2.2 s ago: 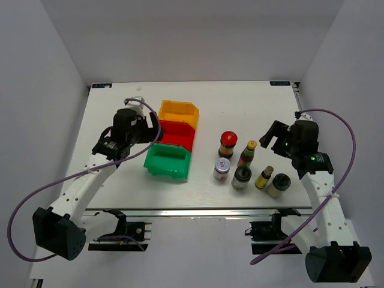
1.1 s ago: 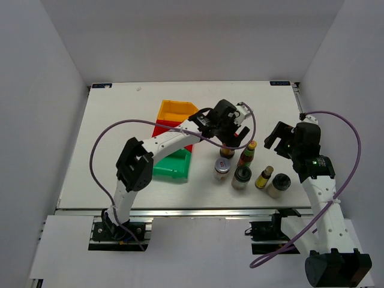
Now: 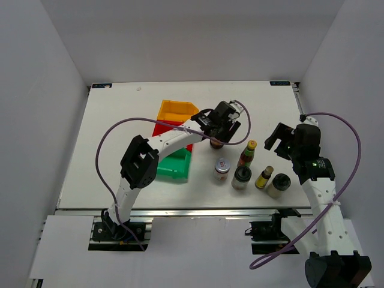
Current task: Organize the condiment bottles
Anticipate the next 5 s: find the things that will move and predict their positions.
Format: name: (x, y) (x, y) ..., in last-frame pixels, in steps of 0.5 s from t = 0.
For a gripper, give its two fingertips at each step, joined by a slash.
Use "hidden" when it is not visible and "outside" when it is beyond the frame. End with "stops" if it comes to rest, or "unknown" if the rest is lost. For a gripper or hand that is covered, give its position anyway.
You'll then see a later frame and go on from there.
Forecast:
red-lidded sauce jar: (218, 136) (170, 96) (156, 99) (146, 103) (145, 109) stops
yellow plastic bin: (178, 113) (157, 113) (155, 113) stops
red plastic bin: (173, 134) (161, 132) stops
robot's left gripper: (214, 128)/(226, 137) (164, 91)/(179, 93) (155, 89)/(170, 89) (135, 97)/(150, 94) (137, 109)/(151, 107) (135, 110)/(152, 106) (134, 95)/(154, 91) (208, 147)/(223, 158) (216, 156)/(230, 168) (216, 161)/(228, 171) (210, 152)/(222, 161)

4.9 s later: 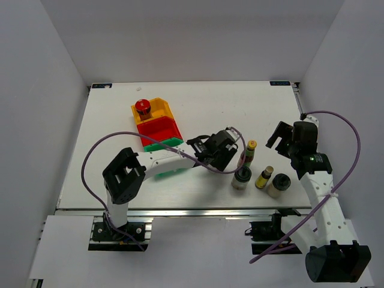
white-lidded jar: hidden hidden (161, 95) (158, 101) (157, 108) stops
robot's left gripper: (211, 154)/(223, 163) (174, 102)/(188, 106) (154, 87)/(168, 88) (151, 96)/(165, 98) (151, 105)/(164, 106) (149, 107)/(164, 107) (149, 92)/(168, 91) (206, 138)/(221, 150) (229, 166)/(240, 182) (238, 163)/(250, 179) (235, 165)/(245, 177)

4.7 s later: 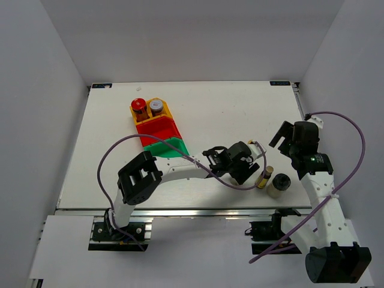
black-capped spice shaker: (239, 176) hidden hidden hidden hidden hidden (148, 132) stops
robot's left gripper: (238, 165)/(247, 177) (225, 159)/(236, 171) (159, 115)/(176, 116) (137, 120)/(153, 118) (139, 123)/(154, 121) (139, 132)/(156, 129) (135, 119)/(154, 115) (128, 136)/(147, 128) (129, 141)/(147, 133) stops
robot's right gripper: (274, 140)/(293, 149) (275, 140)/(293, 150) (275, 139)/(294, 149) (275, 140)/(293, 149) (274, 141)/(293, 150) (271, 140)/(290, 149) (249, 137)/(267, 139) (243, 145)/(261, 146) (242, 149)/(258, 150) (244, 149)/(256, 149) (242, 150)/(252, 150)

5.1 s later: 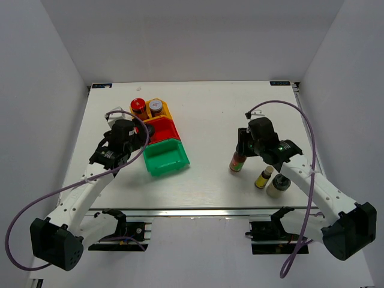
yellow-capped sauce bottle with green label: (239, 157) (186, 144) (162, 148) (155, 153) stops
small yellow-labelled bottle: (263, 178) (263, 178) (263, 178) hidden hidden (263, 178) (263, 178) (263, 178) (262, 178) (262, 178) (242, 164)
robot's left gripper: (127, 143)/(145, 134) (124, 144)/(142, 134) (118, 147)/(135, 135) (115, 150)/(131, 137) (113, 152)/(129, 138) (114, 152)/(129, 137) (119, 148)/(135, 135) (121, 147)/(138, 135) stops
robot's right gripper: (237, 148)/(246, 147) (182, 135)/(190, 130) (155, 141)/(163, 135) (148, 151)/(155, 145) (143, 150)/(155, 140) (151, 137)/(169, 126) (243, 148)/(264, 151) (256, 164)/(277, 169) (256, 173)/(270, 176) (259, 174)/(268, 176) (242, 161)/(251, 161)

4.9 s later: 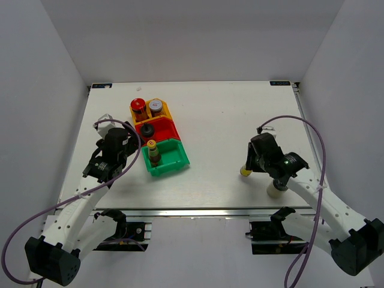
small yellow-labelled bottle: (248, 166) (194, 147) (172, 149) (168, 152) stops
black-capped shaker of pale powder: (278, 185) (278, 185) (278, 185) hidden hidden (278, 185) (278, 185) (278, 185) (278, 185) (277, 183) (246, 154)
robot's right gripper: (247, 164)/(256, 164) (189, 143)/(197, 139) (170, 147)/(177, 143) (167, 154)/(174, 149) (161, 153)/(171, 146) (163, 146)/(178, 137) (241, 146)/(262, 148) (279, 166)/(298, 178) (270, 179)/(288, 191) (271, 178)/(286, 186) (249, 155)/(264, 159)

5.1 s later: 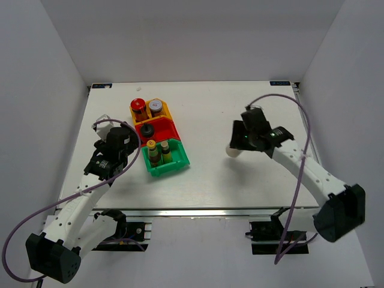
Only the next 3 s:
black-capped shaker of pale powder: (236, 146) (175, 115) (164, 123) (163, 128) stops
robot's right gripper: (231, 144)/(246, 145) (168, 113)/(182, 110) (158, 123)/(172, 119) (158, 131)/(171, 127) (153, 126)/(169, 121) (176, 109)/(196, 105) (256, 155)/(275, 162)

